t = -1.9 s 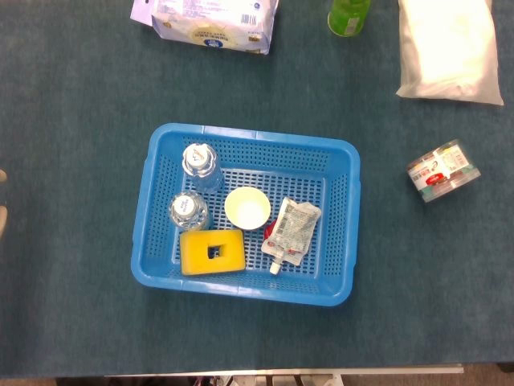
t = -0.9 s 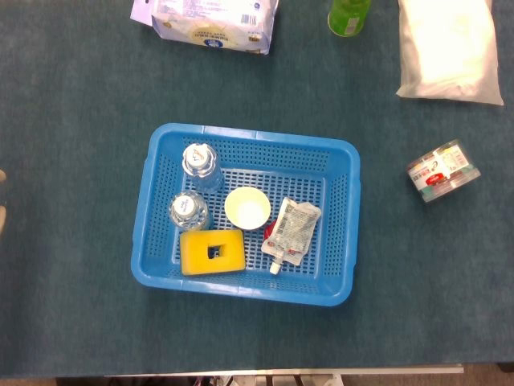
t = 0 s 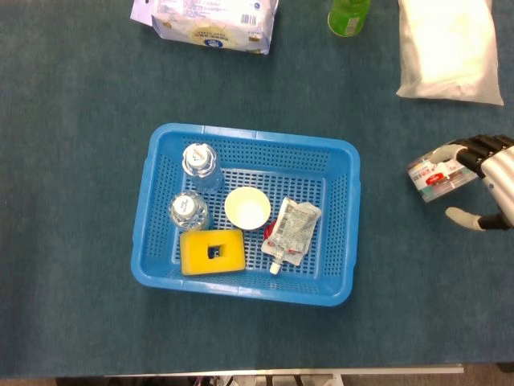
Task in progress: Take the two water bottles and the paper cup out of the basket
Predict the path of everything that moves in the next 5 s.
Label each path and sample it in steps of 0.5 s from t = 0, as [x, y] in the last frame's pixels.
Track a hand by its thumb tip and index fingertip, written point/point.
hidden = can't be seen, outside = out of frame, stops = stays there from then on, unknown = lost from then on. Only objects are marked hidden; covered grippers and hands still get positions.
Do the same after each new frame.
left robot hand: outside [21, 216]/[26, 184] [83, 229]/[93, 185] [132, 234]/[146, 185] [159, 231]/[173, 186] [172, 233]/[187, 186] [174, 234]/[189, 182] [177, 236]/[191, 179] [191, 239]/[206, 185] [199, 237]/[212, 190] [200, 235]/[211, 194]
right robot hand: [449, 211]/[432, 159] [470, 207]/[458, 154] outside outside outside outside outside outside outside outside outside

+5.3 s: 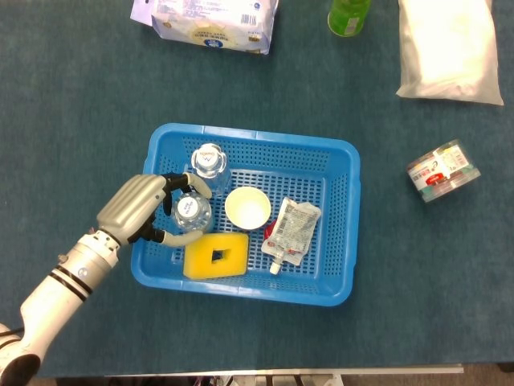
clear water bottle with teal label: [193, 213] [165, 194] [104, 164] [74, 156] [75, 155] [81, 158] stops
yellow sponge with rectangular hole: [216, 256] [211, 245] stops
left robot hand: [201, 233]/[210, 195] [181, 208]/[180, 171] [113, 178]/[113, 136] [81, 166]/[79, 127] [80, 161]/[77, 126] [79, 160]/[77, 113] [91, 177]/[92, 123] [137, 213]/[146, 158] [163, 201]/[172, 138] [188, 189]/[199, 127] [201, 187]/[213, 131]

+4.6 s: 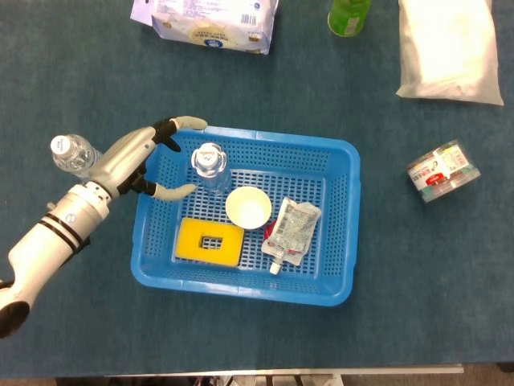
blue-tinted water bottle: [211, 168] [211, 168] [211, 168] [210, 171] [201, 176] [157, 167] [98, 169] [61, 188] [42, 203] [40, 211] [53, 217]
left robot hand: [194, 187]/[205, 125] [202, 186]/[215, 132] [210, 185]/[222, 139] [210, 182]/[217, 145] [199, 186]/[207, 148] [153, 180]/[159, 137] [93, 185]/[95, 139] [58, 202]/[56, 157] [39, 213]/[34, 172] [37, 221]/[32, 183] [36, 221]/[23, 162]

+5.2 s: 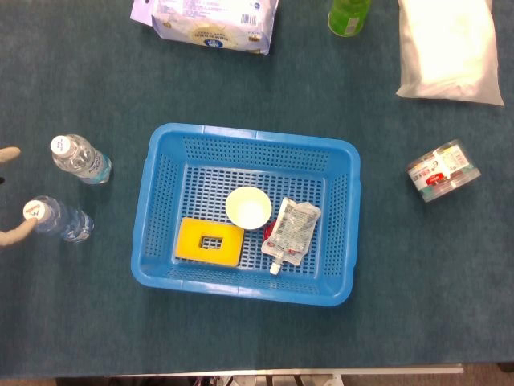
white paper cup: [248, 207] [248, 207] [248, 207] [248, 207] [248, 207] [248, 207] [248, 207] [247, 204] [255, 197] [288, 180] [371, 181]
left robot hand: [35, 220]/[18, 151] [9, 203]/[0, 140] [5, 205]/[0, 142] [6, 210]/[0, 147] [2, 212]/[0, 150] [6, 213]/[0, 150] [6, 214]/[0, 151] [3, 214]/[0, 151] [2, 212]/[0, 149] [6, 209]/[2, 145] [18, 204]/[11, 141]
right robot hand: outside [498, 192]/[493, 137] [447, 202]/[430, 150] [389, 220]/[357, 164] [333, 224]/[287, 170] [290, 225]/[239, 175] [274, 229]/[221, 183] [256, 227]/[216, 195] [254, 218]/[227, 196] [284, 200]/[256, 172] [367, 202]/[338, 169]

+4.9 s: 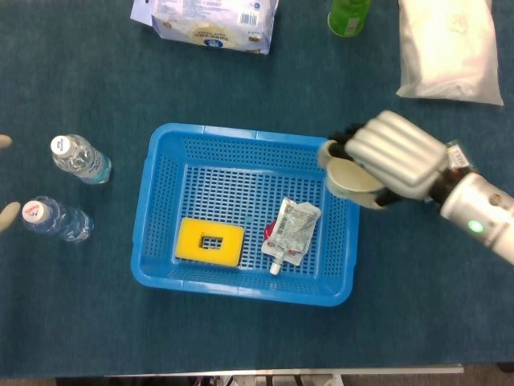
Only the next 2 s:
white paper cup: [355, 175] [434, 206] [436, 220] [429, 229] [433, 230]
left robot hand: [17, 204]/[10, 142] [23, 201]/[18, 138] [25, 203]/[21, 142] [21, 203]/[16, 142] [13, 203]/[8, 143]
right robot hand: [352, 196]/[321, 163] [428, 227]/[403, 193] [436, 243]/[408, 204] [429, 241]/[394, 178] [498, 189]/[484, 122]

